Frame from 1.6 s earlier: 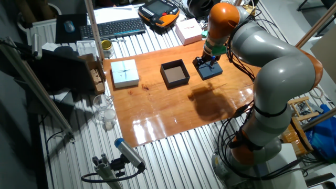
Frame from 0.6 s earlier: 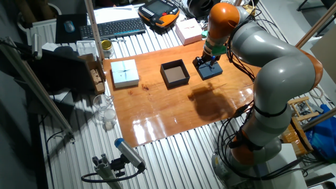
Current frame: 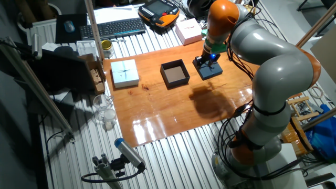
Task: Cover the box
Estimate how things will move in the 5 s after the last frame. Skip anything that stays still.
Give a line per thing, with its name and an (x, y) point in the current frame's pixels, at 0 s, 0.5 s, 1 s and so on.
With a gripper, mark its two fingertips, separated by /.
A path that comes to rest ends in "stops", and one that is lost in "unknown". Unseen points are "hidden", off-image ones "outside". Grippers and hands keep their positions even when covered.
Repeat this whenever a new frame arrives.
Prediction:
gripper: (198, 68)/(207, 66) (201, 68)/(204, 67) (202, 67)/(202, 67) (202, 68)/(202, 68) (203, 68)/(203, 68) (205, 69)/(205, 69) (207, 69)/(207, 69) stops

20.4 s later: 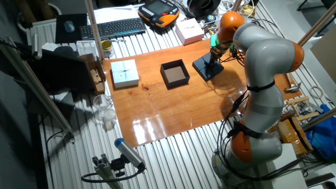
dark blue box lid with ribbon: (208, 67) (207, 65) (207, 63) (206, 62) (206, 62) (205, 62) (205, 62) (205, 62) (205, 62) (204, 62) (201, 61)
gripper: (209, 64)/(209, 65) (208, 63)/(208, 63) (208, 61)/(208, 62) (208, 60)/(208, 60) (207, 59)/(207, 60) (206, 60)/(206, 60) (206, 60)/(206, 60) (206, 60)/(206, 60) (206, 60)/(206, 60) (205, 59)/(205, 60) (203, 58)/(202, 59)

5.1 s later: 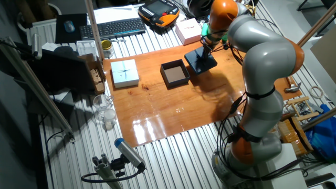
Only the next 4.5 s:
dark blue box lid with ribbon: (201, 61) (196, 62) (193, 64) (191, 65) (189, 67) (188, 68) (186, 68) (183, 69) (181, 70) (178, 71)
gripper: (202, 58)/(202, 59) (197, 60)/(197, 60) (194, 61)/(194, 61) (191, 63)/(191, 63) (189, 65)/(189, 65) (189, 65)/(189, 65) (189, 65)/(189, 65) (186, 66)/(186, 66) (183, 67)/(183, 68) (180, 68)/(180, 68)

